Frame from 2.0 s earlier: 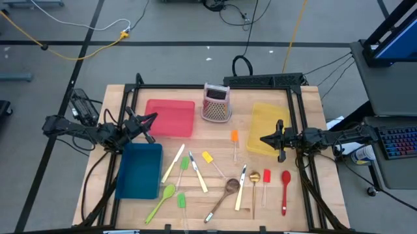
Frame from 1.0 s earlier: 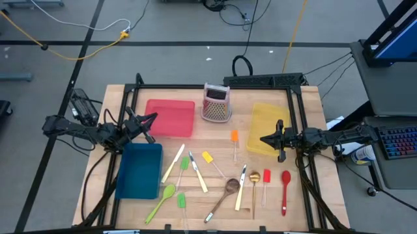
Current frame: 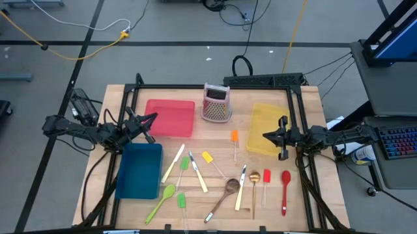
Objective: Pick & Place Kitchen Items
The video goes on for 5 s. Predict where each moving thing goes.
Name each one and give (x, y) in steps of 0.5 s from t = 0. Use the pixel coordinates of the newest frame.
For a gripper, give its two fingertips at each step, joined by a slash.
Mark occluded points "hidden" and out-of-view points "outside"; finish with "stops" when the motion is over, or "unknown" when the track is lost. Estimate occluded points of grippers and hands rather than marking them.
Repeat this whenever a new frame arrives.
robot's left gripper: (158, 114)/(158, 115) (158, 114)/(158, 115) (158, 114)/(158, 115) (158, 114)/(158, 115) (162, 124)/(162, 125) (171, 125)/(171, 126) (184, 115)/(187, 122) (192, 139)/(196, 146) (177, 158)/(182, 165) (165, 164)/(169, 171) (171, 164)/(174, 170)
robot's right gripper: (263, 136)/(263, 136) (266, 132)/(266, 131) (272, 127)/(272, 127) (264, 134)/(264, 131) (261, 136)/(261, 131) (258, 136)/(258, 132) stops

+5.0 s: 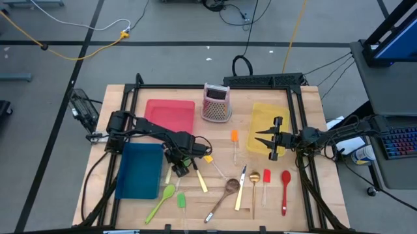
cream-handled knife: (173, 162) (180, 163) (187, 158) (194, 151) (196, 148) (195, 146) (196, 147) hidden hidden hidden hidden
robot's left gripper: (171, 164)/(174, 170) (179, 164)/(180, 166) (190, 153)/(190, 155) (190, 145)/(191, 147) (186, 144)/(188, 150) (186, 148)/(187, 152) (187, 150)/(188, 153) (192, 146)/(193, 149) (181, 131)/(182, 134) (175, 124)/(177, 127) (171, 129)/(172, 132)

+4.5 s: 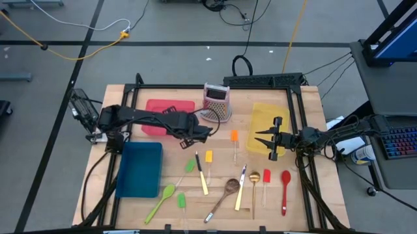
cream-handled knife: hidden hidden hidden (162, 107) (164, 111) (167, 115) (168, 118) stops
robot's left gripper: (175, 124)/(177, 127) (171, 129)/(172, 132) (167, 127)/(168, 130) (148, 114)/(150, 116) (156, 117)/(157, 119) (157, 116)/(158, 119) (161, 114)/(163, 118) (164, 115)/(166, 119) (178, 120)/(181, 123) (191, 134)/(195, 137) (194, 143)/(198, 145)

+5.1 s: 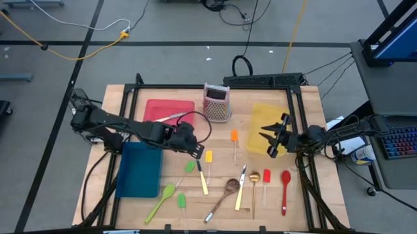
cream-handled knife: (201, 174) (201, 174) (201, 174) (203, 174) (203, 174) (201, 172) (198, 172) (196, 171) (195, 168) (193, 161) (186, 139)
robot's left gripper: (194, 144)/(198, 146) (207, 163)/(211, 165) (200, 182)/(205, 182) (202, 182)/(207, 182) (202, 178)/(207, 178) (196, 173)/(201, 174) (193, 174)/(197, 175) (193, 174)/(194, 174) (194, 172)/(195, 172) (187, 162)/(188, 162) (179, 137)/(180, 138)

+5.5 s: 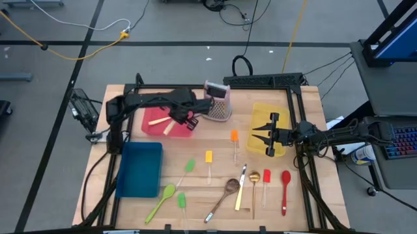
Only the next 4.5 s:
cream-handled knife: (179, 117) (167, 119) (171, 121) stops
robot's left gripper: (173, 118)/(175, 120) (160, 122)/(162, 123) (165, 121)/(166, 123) (163, 119)/(166, 122) (164, 123)/(167, 125) (194, 138)/(196, 141) (210, 161)/(211, 165) (210, 158)/(211, 161) (210, 160)/(211, 164) (208, 166)/(209, 170)
robot's right gripper: (252, 135)/(253, 131) (252, 135)/(253, 131) (252, 135)/(253, 131) (252, 135)/(253, 131) (252, 136)/(252, 132) (252, 149)/(251, 144) (265, 175)/(259, 169) (251, 191)/(246, 186) (241, 197)/(236, 192) (238, 190)/(234, 187)

